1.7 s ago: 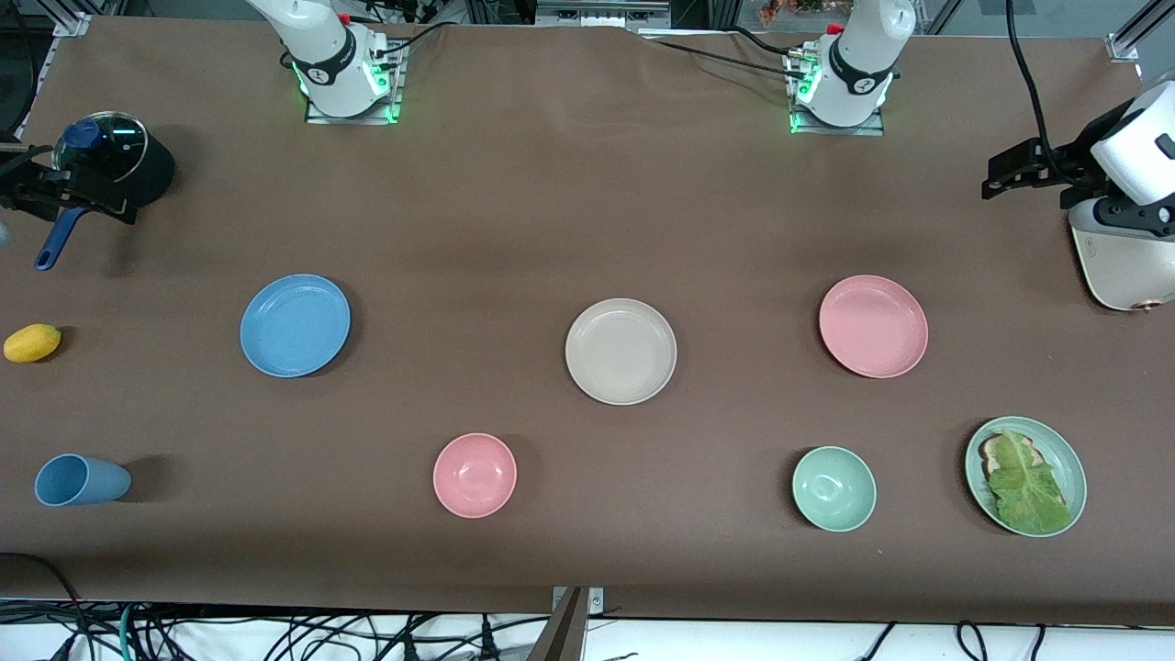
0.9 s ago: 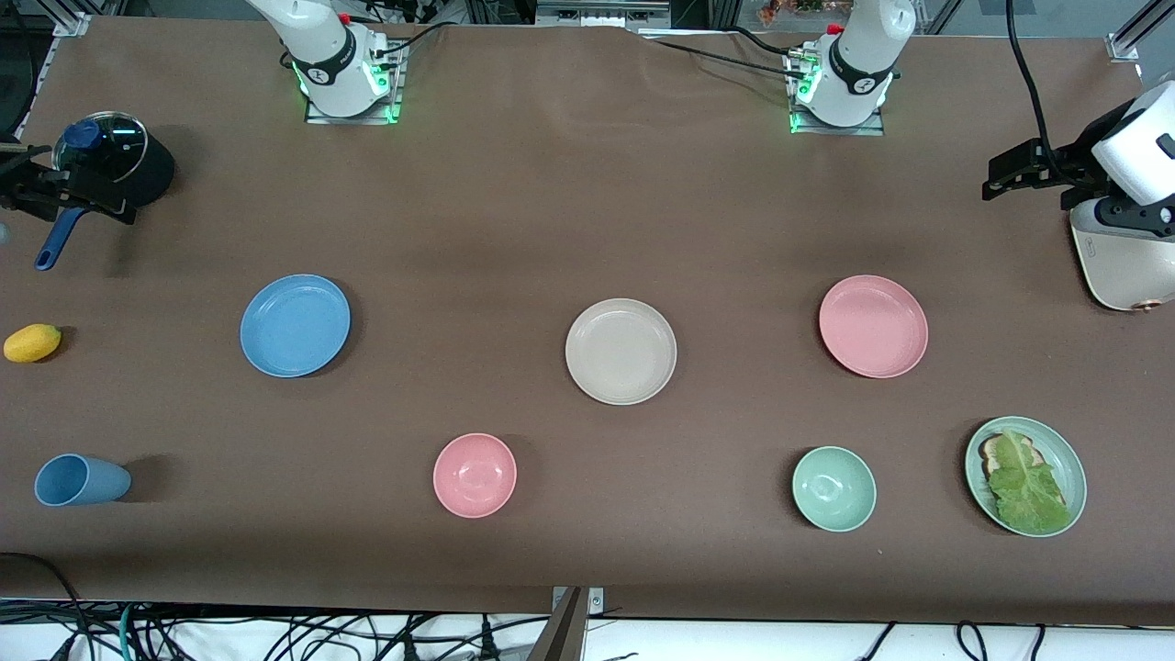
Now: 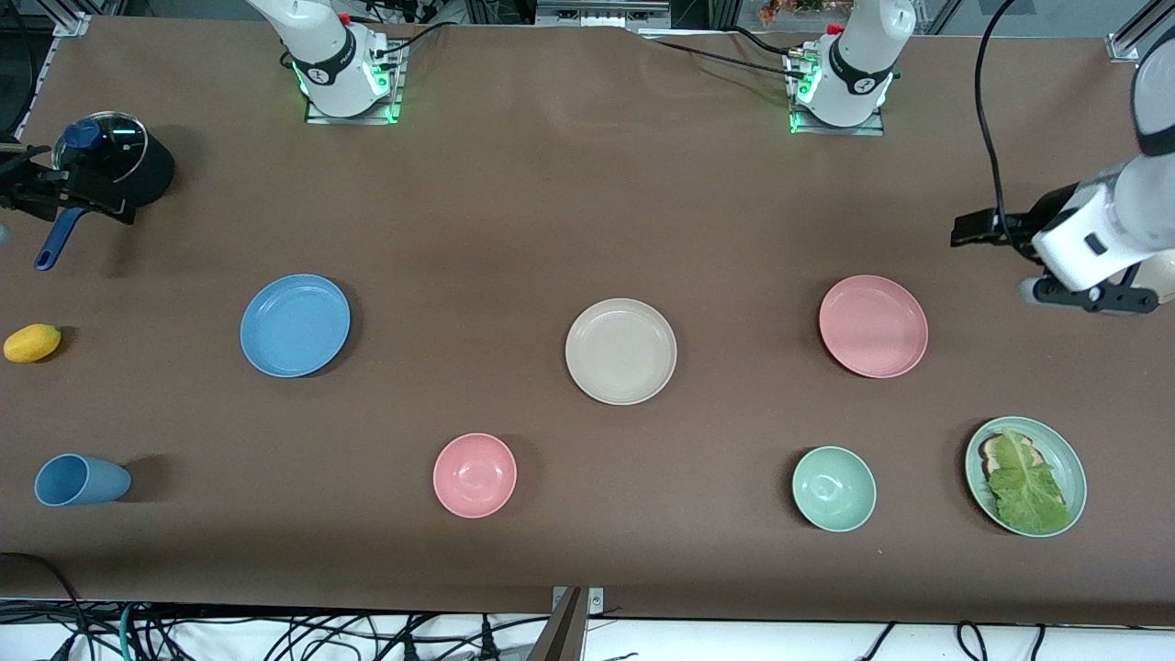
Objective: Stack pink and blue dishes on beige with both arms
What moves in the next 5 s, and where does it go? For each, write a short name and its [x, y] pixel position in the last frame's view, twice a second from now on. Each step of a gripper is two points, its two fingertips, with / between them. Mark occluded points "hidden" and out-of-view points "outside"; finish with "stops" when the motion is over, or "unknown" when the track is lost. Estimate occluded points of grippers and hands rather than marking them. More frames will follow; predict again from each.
robot's left gripper: [955, 239]/[1021, 247] [922, 291]/[982, 297] [927, 314]/[981, 317] [956, 327]/[1000, 337] [949, 321]/[986, 333] [932, 318]/[966, 329] [924, 319]/[957, 329] [915, 319]/[945, 326] [909, 322]/[939, 328] [911, 326]/[924, 328] [916, 327]/[918, 328]

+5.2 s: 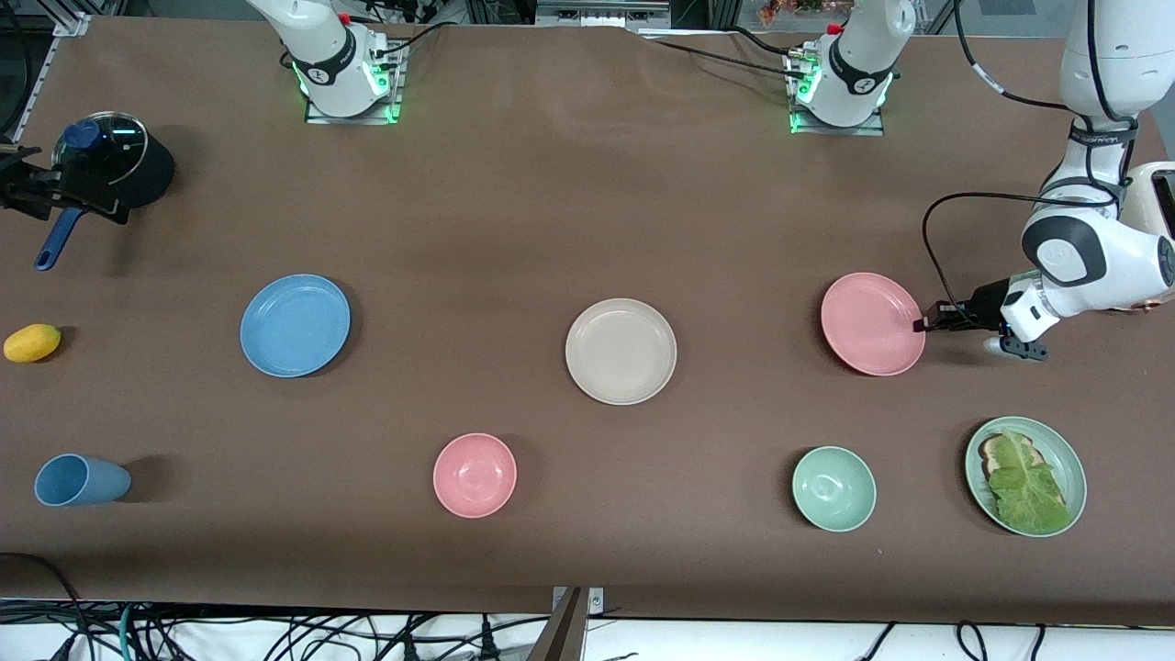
pink plate: [872, 323] [870, 325] [871, 328] [878, 332] [884, 331] [896, 324] [906, 318] [896, 312] [868, 310] [821, 310] [764, 302]
robot's left gripper: [917, 328]/[918, 328] [914, 331]/[916, 331] [915, 333]/[917, 333] [925, 341]/[927, 341] [930, 340]/[932, 341] [952, 334]/[954, 335] [967, 326]/[969, 327] [961, 314]/[964, 315] [932, 309]/[935, 310] [886, 304]/[889, 304] [829, 289]/[831, 289]

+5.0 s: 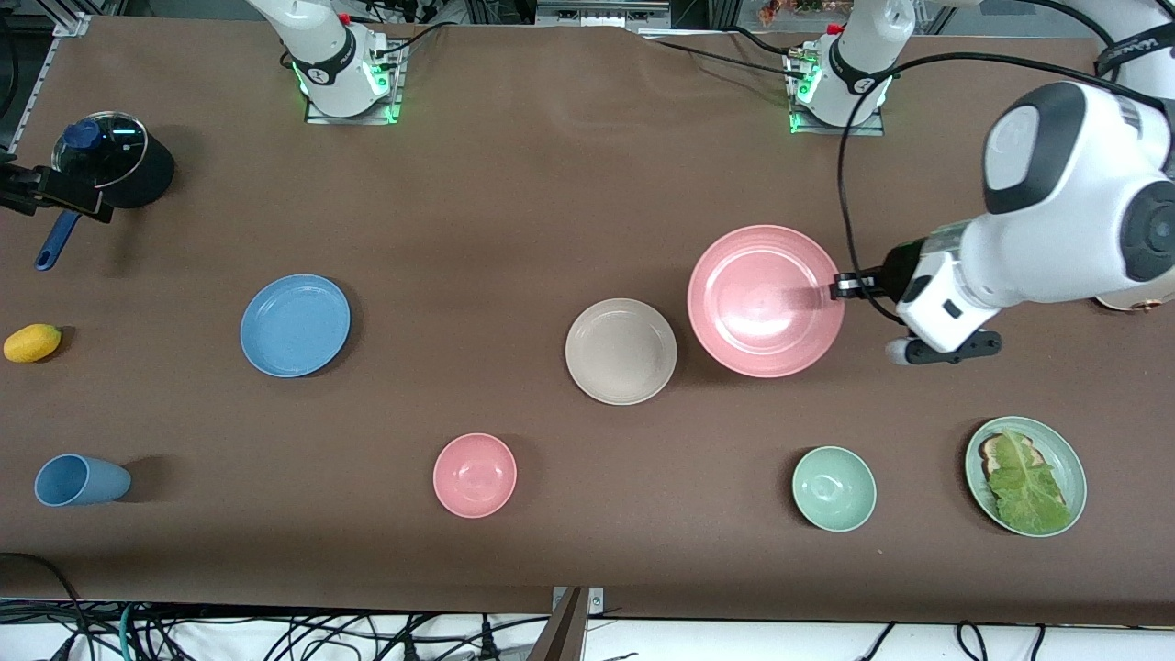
pink plate: [766, 301] [710, 319] [654, 337] [633, 342] [625, 345] stops
robot's left gripper: [831, 290]/[834, 290] [761, 286]/[764, 286] [710, 321]/[713, 320] [688, 327]/[691, 326] [677, 327]/[679, 327] [676, 332]/[678, 331] [669, 327]/[671, 327] [673, 330]/[675, 329] [674, 330]/[676, 329] [671, 327]/[674, 326] [663, 331]/[684, 327]

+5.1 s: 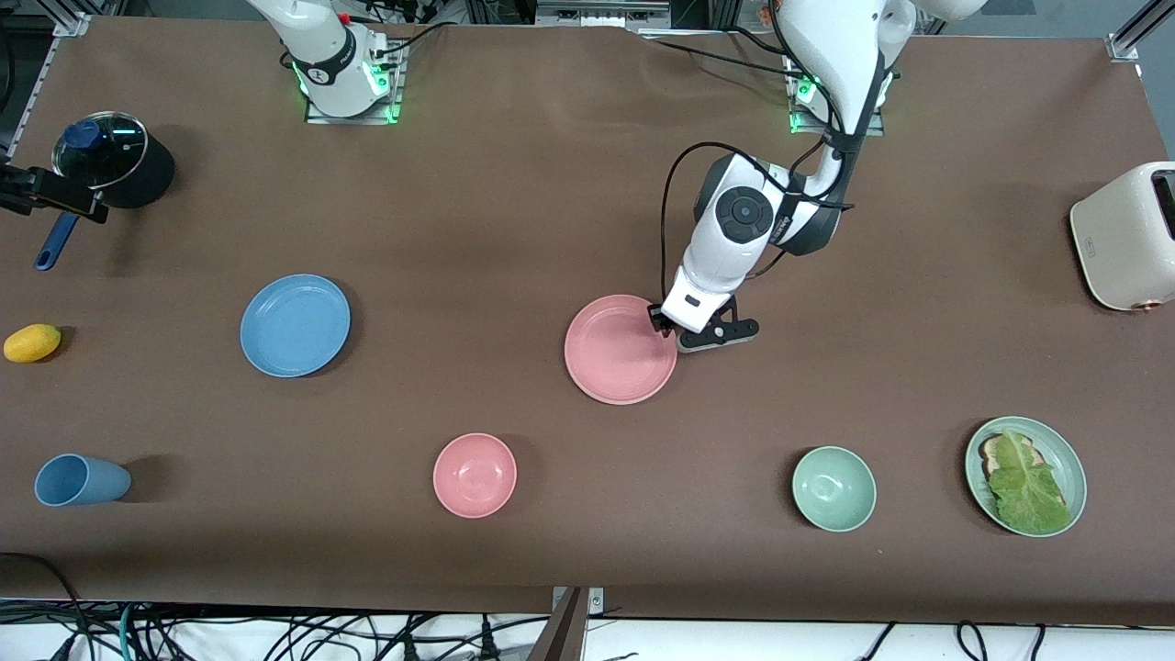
blue plate: [296, 325] [296, 325] [296, 325] [296, 325] [296, 325] [296, 325] [296, 325] [296, 325] [296, 325] [296, 328] [320, 340]
robot's left gripper: [663, 331]/[686, 327] [668, 337]/[700, 332] [695, 339]/[734, 334] [741, 346]/[783, 345] [822, 347]/[868, 352] [885, 334]/[932, 344] [943, 319]/[995, 330] [986, 309]/[1041, 322] [980, 298]/[1042, 315] [1007, 270]/[1075, 279] [1001, 246]/[1068, 256]
robot's right gripper: [33, 208]/[102, 216] [43, 207]/[112, 212] [46, 207]/[115, 211] [119, 290]/[177, 294] [181, 316]/[229, 323] [191, 313]/[234, 317] [195, 314]/[237, 319] [216, 319]/[251, 325] [238, 320]/[260, 323] [249, 320]/[252, 320] [257, 324]/[258, 324]

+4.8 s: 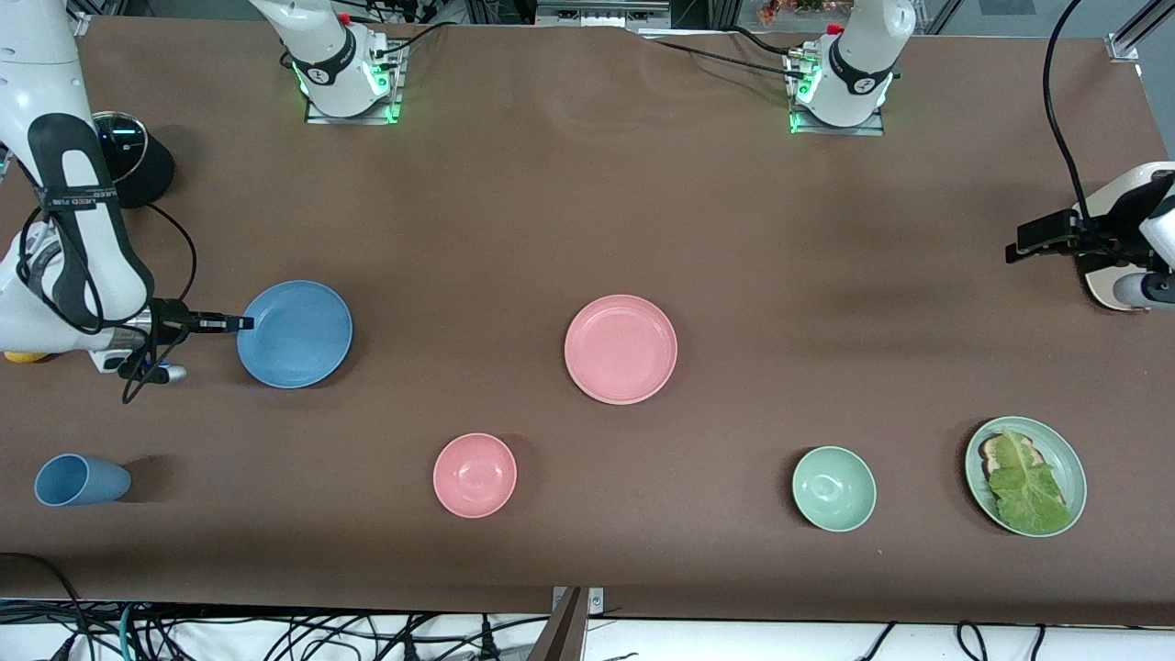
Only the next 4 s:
blue plate: [296, 334] [366, 352] [478, 363] [578, 361] [606, 349] [622, 343] stops
robot's left gripper: [1010, 255]/[1078, 265] [997, 240]/[1062, 250] [1011, 225]/[1085, 235] [1012, 224]/[1086, 235] [1005, 221]/[1080, 234] [1007, 217]/[1083, 230] stops
robot's right gripper: [248, 323]/[250, 323] [293, 337]/[295, 337] [431, 347]/[434, 348] [543, 334]/[545, 335] [559, 327]/[561, 327] [578, 319]/[580, 319] [528, 338]/[558, 348] [400, 341]/[453, 354] [206, 283]/[272, 297]

